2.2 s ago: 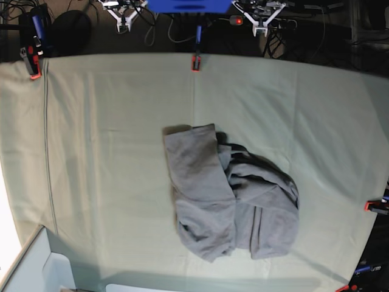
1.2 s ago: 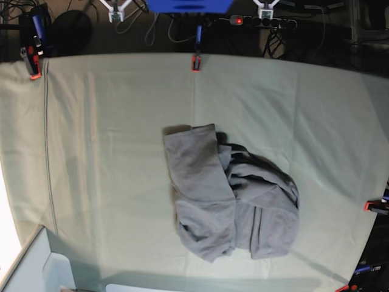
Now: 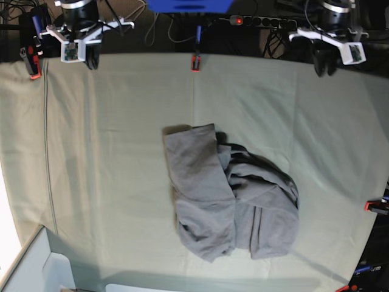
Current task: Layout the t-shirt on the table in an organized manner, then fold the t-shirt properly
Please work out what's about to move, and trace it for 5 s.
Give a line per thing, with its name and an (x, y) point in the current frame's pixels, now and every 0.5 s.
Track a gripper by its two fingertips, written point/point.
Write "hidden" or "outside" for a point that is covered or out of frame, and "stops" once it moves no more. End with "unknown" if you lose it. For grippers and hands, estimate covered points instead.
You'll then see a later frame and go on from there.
grey t-shirt: (230, 198) (230, 198) (230, 198) (230, 198) (230, 198) (230, 198) (231, 198) (221, 192) (214, 189) stops
robot's left gripper: (327, 73)/(319, 73) (319, 109)/(299, 111) (312, 152)/(293, 156) (363, 108)/(347, 115) (369, 89)/(355, 98) (368, 89)/(353, 98) (370, 105)/(355, 115) (365, 127)/(350, 136) (307, 143)/(288, 148) (220, 146)/(201, 145) (221, 150)/(202, 149)
robot's right gripper: (95, 65)/(94, 66) (118, 83)/(99, 84) (127, 105)/(107, 106) (201, 131)/(178, 141) (214, 129)/(194, 138) (217, 133)/(203, 139) (160, 156)/(158, 156) (70, 144)/(69, 143) (60, 134)/(59, 133) (71, 120)/(67, 119) (71, 111)/(65, 110)

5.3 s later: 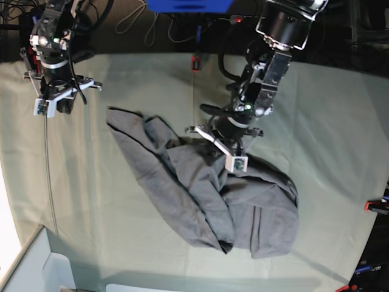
grey t-shirt: (214, 189) (214, 189) (214, 189) (214, 189) (214, 189) (214, 189) (215, 189) (243, 182) (252, 179) stops
robot's left gripper: (212, 153)/(212, 153) (209, 159)/(208, 159) (189, 164)/(163, 160) (193, 163)/(167, 160) (205, 161)/(182, 158) (194, 162)/(193, 162) (266, 169)/(265, 169) (357, 163)/(356, 164) (358, 128)/(358, 129) stops
robot's right gripper: (69, 112)/(64, 111) (69, 112)/(64, 111) (70, 112)/(65, 111) (70, 103)/(65, 102) (67, 104)/(62, 103) (67, 107)/(62, 106) (68, 109)/(63, 108) (105, 122)/(99, 122) (185, 152)/(166, 158) (194, 144)/(176, 152) (178, 155)/(174, 157)

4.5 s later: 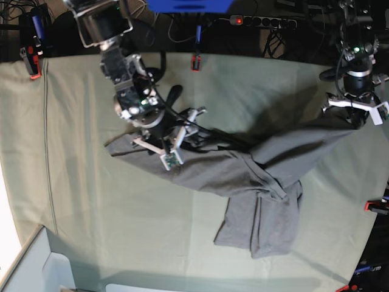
grey t-shirt: (252, 177) (253, 176) (250, 189) (238, 222) (212, 229) (184, 194) (172, 173) (170, 170) (168, 167) (168, 167) (177, 164)
robot's left gripper: (359, 125)/(358, 125) (359, 126)/(358, 126) (360, 145)/(359, 145) (328, 195)/(327, 196) (258, 213)/(257, 213) (115, 119)/(114, 118) (108, 100)/(95, 77) (237, 183)/(214, 177) (277, 166)/(258, 169) (266, 176)/(248, 179) (283, 181)/(282, 181)
robot's right gripper: (194, 144)/(176, 152) (178, 155)/(174, 157) (131, 224)/(129, 224) outside outside (42, 256)/(41, 256) (47, 232)/(29, 233) (72, 206)/(52, 208) (102, 169)/(81, 172) (101, 164)/(81, 167) (101, 163)/(80, 165)

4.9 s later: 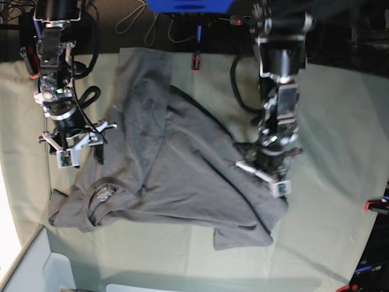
grey t-shirt: (168, 167) (212, 151) (222, 149) stops
robot's left gripper: (265, 177)/(264, 178) (329, 124)/(328, 125) (332, 110)/(315, 119) (351, 96)/(331, 107) (350, 99)/(331, 110) (350, 100)/(330, 110) (346, 93)/(327, 103) (346, 94)/(326, 105) (349, 95)/(330, 105) stops
robot's right gripper: (101, 163)/(80, 166) (115, 146)/(95, 148) (189, 105)/(168, 113) (203, 86)/(183, 93) (194, 86)/(192, 87) (181, 93)/(179, 94) (170, 86)/(169, 86) (179, 78)/(164, 84) (196, 96)/(181, 103) (198, 94)/(183, 100) (195, 95)/(181, 101)

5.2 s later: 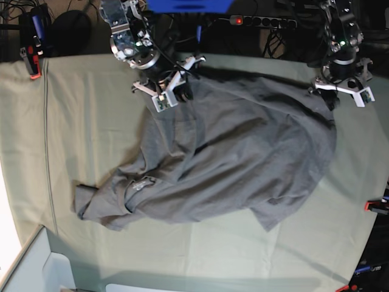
grey t-shirt: (222, 148) (222, 148) (221, 147) (221, 147) (221, 147) (221, 147) (218, 146) (214, 144) stops
robot's left gripper: (352, 97)/(332, 107) (352, 97)/(333, 107) (352, 101)/(332, 112) (351, 102)/(332, 113) (351, 102)/(332, 113) (352, 104)/(332, 114) (352, 106)/(332, 117) (352, 107)/(333, 117) (351, 106)/(331, 116) (338, 84)/(319, 94) (309, 129)/(308, 129)
robot's right gripper: (189, 97)/(186, 98) (161, 104)/(160, 104) (152, 96)/(150, 96) (179, 63)/(163, 69) (180, 62)/(164, 67) (168, 64)/(167, 64) (132, 84)/(130, 84) (55, 101)/(53, 100) (48, 86)/(47, 85) (49, 85)/(48, 85) (53, 86)/(53, 86)

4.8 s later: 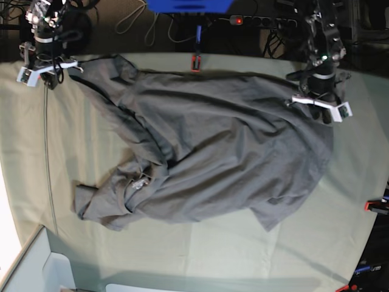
robot's left gripper: (319, 115)/(317, 116) (299, 150)/(298, 151) (305, 147)/(283, 155) (327, 133)/(306, 145) (311, 133)/(290, 145) (292, 138)/(270, 147) (281, 142)/(279, 143) (312, 141)/(311, 141) (332, 106)/(331, 107) (331, 102)/(330, 102) (339, 95)/(338, 96)
robot's right gripper: (52, 87)/(51, 86) (54, 87)/(53, 86) (59, 90)/(58, 90) (60, 92)/(59, 92) (60, 95)/(59, 94) (57, 96)/(56, 95) (58, 95)/(57, 95) (66, 98)/(64, 97) (103, 87)/(87, 85) (109, 81)/(93, 80) (108, 78)/(107, 78)

